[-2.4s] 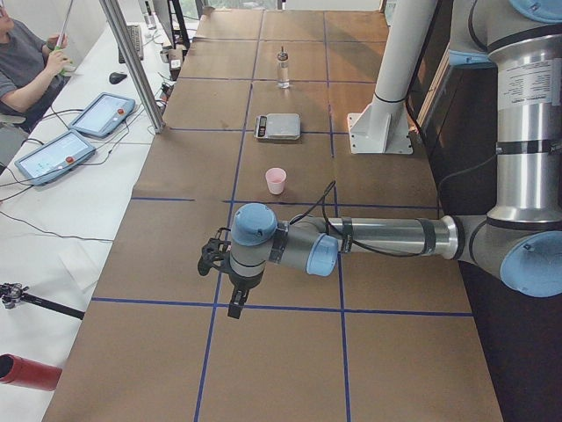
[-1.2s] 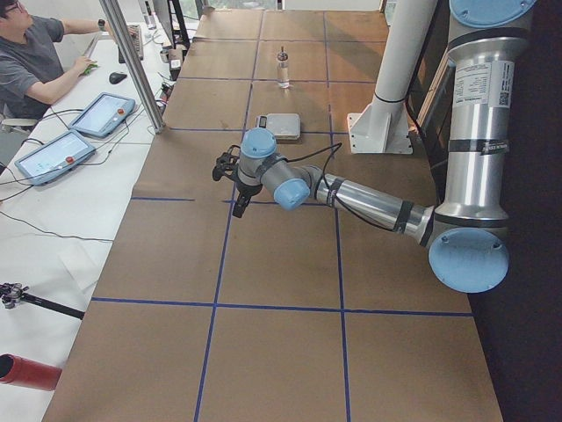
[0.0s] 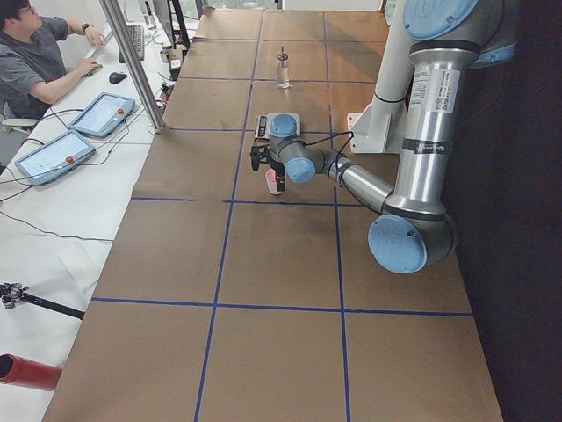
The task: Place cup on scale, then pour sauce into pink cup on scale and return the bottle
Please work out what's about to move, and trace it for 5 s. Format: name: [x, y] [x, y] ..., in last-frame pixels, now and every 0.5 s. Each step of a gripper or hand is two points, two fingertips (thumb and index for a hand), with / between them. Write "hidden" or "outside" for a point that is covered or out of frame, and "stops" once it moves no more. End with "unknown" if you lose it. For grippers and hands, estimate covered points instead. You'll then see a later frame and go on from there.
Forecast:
pink cup: [276, 180] [275, 172] [274, 163] [273, 150] [272, 117] [276, 115] [281, 114] stops
hand on the left: [93, 42]/[101, 44] [81, 29]/[84, 29] [69, 16]/[67, 13] [59, 5]/[53, 0] [64, 11]/[59, 5] [67, 20]/[62, 16] [69, 30]/[64, 28] [68, 35]/[63, 32] [64, 37]/[59, 32] [60, 39]/[56, 32] [57, 40]/[51, 34]
robot's left gripper: [280, 190]/[279, 172] [279, 193]/[278, 179] [278, 187]/[278, 186] [273, 155]/[273, 155] [277, 118]/[276, 117] [284, 116]/[283, 115] [288, 119]/[287, 118] [288, 112]/[283, 99] [265, 106]/[260, 88] [245, 123]/[244, 104] [232, 143]/[233, 123]
robot's right gripper: [277, 4]/outside [277, 4]/outside [277, 4]/outside [272, 2]/outside [272, 2]/outside [271, 1]/outside [270, 1]/outside outside [281, 1]/outside [297, 18]/[299, 12] [300, 46]/[303, 37]

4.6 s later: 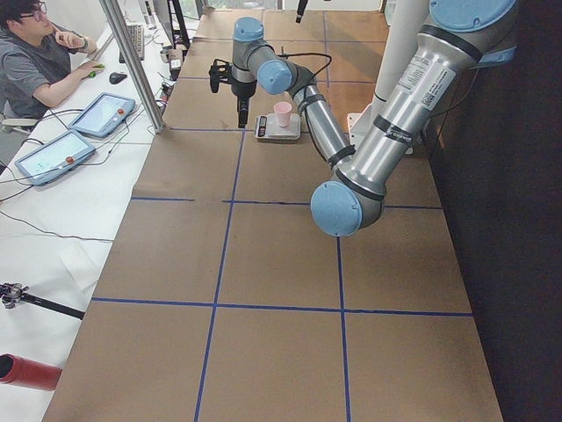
clear glass sauce bottle: [283, 69] [283, 69] [283, 69] [283, 69] [283, 69] [280, 68] [277, 67] [272, 62] [270, 61] [269, 61] [273, 66]
hand on the left: [60, 40]/[55, 33] [56, 40]/[50, 35] [53, 40]/[45, 37] stops
robot's left gripper: [242, 127]/[241, 108] [231, 144]/[233, 125] [231, 151]/[234, 131] [231, 152]/[233, 132] [231, 151]/[233, 131] [231, 150]/[233, 131] [231, 150]/[233, 130] [228, 154]/[231, 134] [212, 193]/[226, 174] [201, 230]/[222, 213] [200, 240]/[221, 222]
robot's right gripper: [298, 23]/[301, 17] [299, 51]/[301, 42] [288, 70]/[290, 59] [285, 75]/[286, 64] [282, 75]/[283, 64] [276, 77]/[277, 68] [272, 75]/[271, 66] [269, 71]/[267, 59] [267, 67]/[263, 53] [264, 69]/[262, 55] [268, 71]/[265, 58]

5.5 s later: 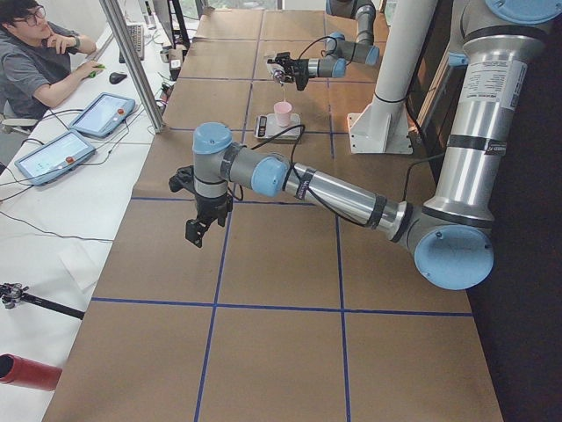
robot's left gripper: [199, 245]/[221, 226] [199, 247]/[220, 228] [198, 247]/[220, 228] [197, 245]/[219, 226] [196, 242]/[218, 223] [194, 241]/[216, 223] [192, 238]/[214, 220] [189, 229]/[212, 212] stops
robot's right gripper: [271, 74]/[268, 63] [270, 73]/[267, 63] [268, 69]/[265, 61] [268, 71]/[266, 61] [273, 80]/[270, 67] [277, 89]/[274, 75] [271, 83]/[269, 71] [264, 69]/[264, 61] [267, 66]/[267, 60] stops

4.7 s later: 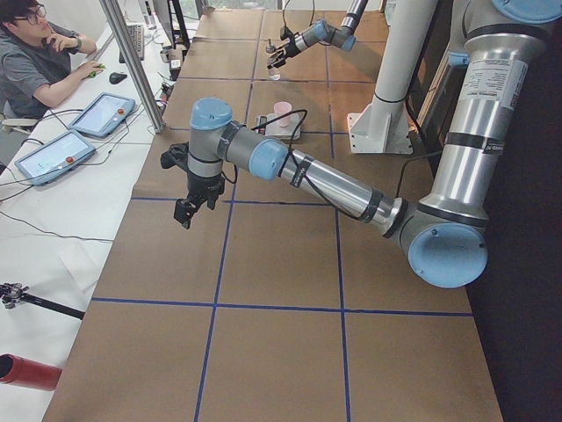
hand on the left: [52, 40]/[46, 40] [52, 40]/[46, 40] [52, 40]/[45, 40] [52, 40]/[44, 40] [52, 40]/[44, 40] [52, 39]/[44, 39] [54, 37]/[48, 35] [57, 35]/[51, 31] [53, 26]/[47, 18] [53, 17]/[47, 9] [64, 17]/[58, 10]
hand on the right: [95, 62]/[104, 66] [95, 62]/[104, 66] [95, 62]/[104, 66] [95, 62]/[104, 66] [95, 62]/[104, 66] [94, 62]/[103, 66] [91, 59]/[99, 62] [88, 56]/[95, 59] [91, 58]/[99, 61] [94, 61]/[103, 64] [95, 62]/[104, 66]
robot's left gripper: [187, 227]/[210, 209] [186, 226]/[209, 209] [185, 225]/[208, 208] [181, 222]/[205, 206] [179, 219]/[203, 203] [179, 221]/[203, 205] [179, 221]/[203, 205] [180, 221]/[204, 205] [182, 227]/[206, 210] [208, 261]/[227, 238] [222, 292]/[237, 265]
robot's right gripper: [268, 68]/[269, 61] [268, 70]/[269, 63] [268, 71]/[269, 64] [270, 72]/[271, 62] [276, 76]/[277, 65] [287, 71]/[287, 60] [300, 63]/[299, 51] [302, 38]/[299, 28] [287, 15]/[283, 8] [284, 10]/[280, 4] [282, 13]/[278, 6]

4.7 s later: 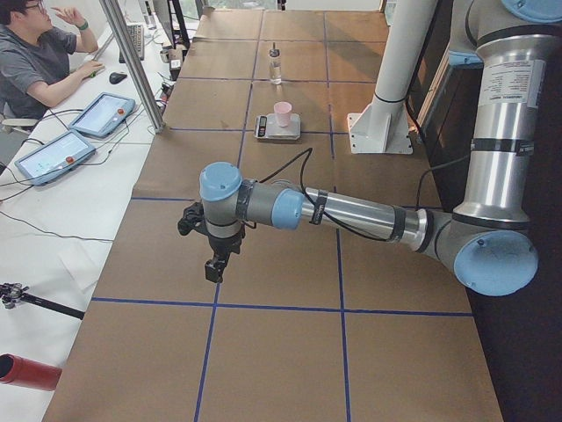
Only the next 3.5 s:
hand on the left: [57, 15]/[51, 8] [67, 19]/[61, 12] [57, 25]/[49, 17] [54, 26]/[45, 19] stops
robot's left gripper: [219, 279]/[236, 254] [222, 300]/[237, 273] [220, 318]/[236, 288] [221, 322]/[237, 291] [222, 321]/[234, 290] [223, 320]/[229, 287] stops

